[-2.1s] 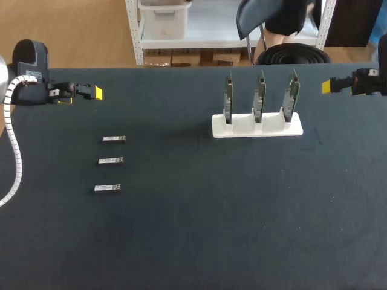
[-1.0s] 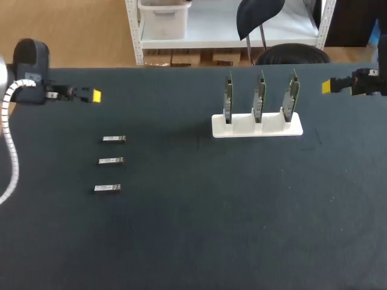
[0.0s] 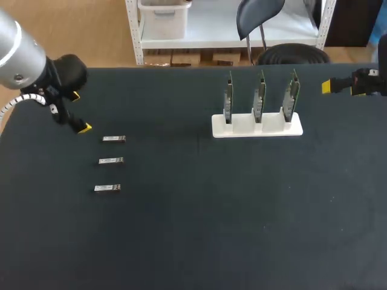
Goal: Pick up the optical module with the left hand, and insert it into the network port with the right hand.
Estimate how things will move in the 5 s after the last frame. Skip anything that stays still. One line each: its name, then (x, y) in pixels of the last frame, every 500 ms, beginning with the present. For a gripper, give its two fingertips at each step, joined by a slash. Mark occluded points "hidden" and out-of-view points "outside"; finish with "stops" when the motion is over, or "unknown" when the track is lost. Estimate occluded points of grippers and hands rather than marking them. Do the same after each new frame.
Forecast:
silver optical module: (114, 139) (114, 139) (114, 139) (114, 139) (114, 139) (114, 139) (114, 139) (114, 139) (117, 135) (119, 81) (136, 39)
robot's left gripper: (76, 100)/(87, 128) (97, 112)/(91, 143) (107, 113)/(95, 140) (110, 108)/(108, 134) (104, 118)/(104, 143) (105, 121)/(105, 145) (105, 129)/(105, 152) (108, 135)/(108, 147) (110, 138)/(110, 141) (110, 86)/(112, 89) (130, 42)/(133, 44)

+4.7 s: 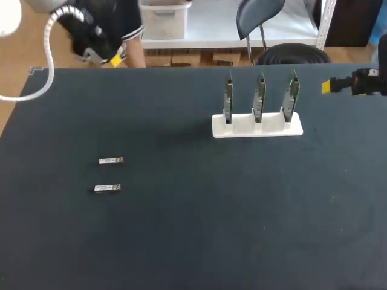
silver optical module: (120, 56) (148, 28) (181, 29) (205, 37) (223, 45) (229, 49) (233, 52) stops
robot's left gripper: (113, 62)/(116, 64) (143, 38)/(146, 39) (177, 35)/(179, 37) (211, 43)/(212, 47) (225, 50)/(225, 53) (233, 52)/(233, 56) (235, 57)/(235, 61) stops
robot's right gripper: (325, 90)/(351, 92) (325, 90)/(351, 92) (325, 90)/(351, 92) (325, 90)/(351, 92) (325, 90)/(351, 92) (325, 90)/(351, 92) (325, 90)/(351, 92) (324, 80)/(350, 77) (302, 62)/(321, 49) (289, 64)/(293, 42) (272, 64)/(262, 41)

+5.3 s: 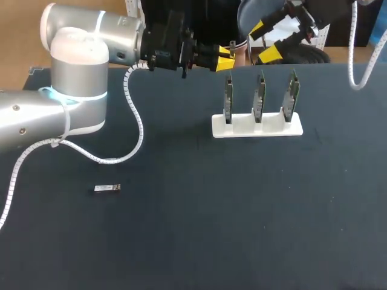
robot's left gripper: (233, 58)/(233, 62) (233, 58)/(233, 62) (233, 58)/(233, 62) (233, 58)/(233, 62) (233, 58)/(233, 62) (233, 58)/(233, 62) (233, 52)/(231, 76) (215, 69)/(213, 95) (209, 75)/(210, 99) (211, 76)/(214, 99) (212, 76)/(214, 100)
robot's right gripper: (261, 58)/(252, 38) (249, 60)/(242, 39) (236, 58)/(233, 35) (232, 56)/(228, 34) (230, 49)/(228, 39) (229, 46)/(229, 42) (230, 45)/(229, 41) (230, 46)/(230, 43) (230, 47)/(230, 44) (233, 48)/(233, 45) (233, 51)/(232, 47)

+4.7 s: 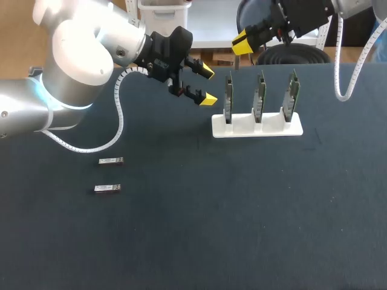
silver optical module: (238, 57) (235, 60) (231, 65) (231, 68) (231, 70) (231, 71) (231, 68) (230, 69) (230, 73) (230, 81) (229, 86)
robot's right gripper: (234, 49)/(234, 46) (232, 53)/(231, 49) (227, 58)/(226, 54) (226, 61)/(225, 58) (227, 64)/(227, 60) (228, 65)/(227, 62) (227, 61)/(226, 58) (227, 63)/(226, 59) (227, 67)/(227, 63) (227, 68)/(226, 60) (238, 67)/(232, 49)

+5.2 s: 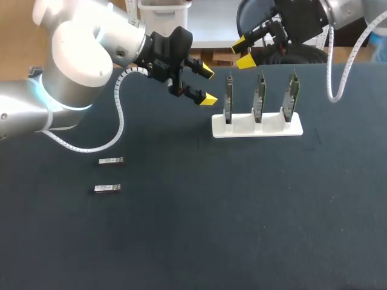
robot's right gripper: (238, 64)/(234, 51) (231, 66)/(230, 65) (228, 71)/(228, 71) (227, 74)/(227, 74) (227, 75)/(227, 75) (229, 64)/(229, 64) (255, 61)/(255, 61) (273, 67)/(273, 67) (276, 73)/(276, 73) (276, 72)/(276, 72) (277, 75)/(273, 68)

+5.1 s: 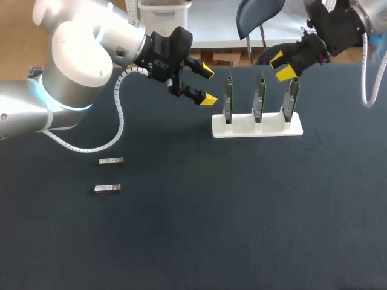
robot's left gripper: (212, 76)/(214, 100) (201, 68)/(200, 96) (150, 91)/(149, 121) (114, 125)/(111, 158) (99, 148)/(96, 181) (103, 148)/(100, 179) (102, 142)/(99, 172) (105, 144)/(103, 172) (105, 147)/(103, 175) (107, 151)/(104, 178) (107, 158)/(106, 171)

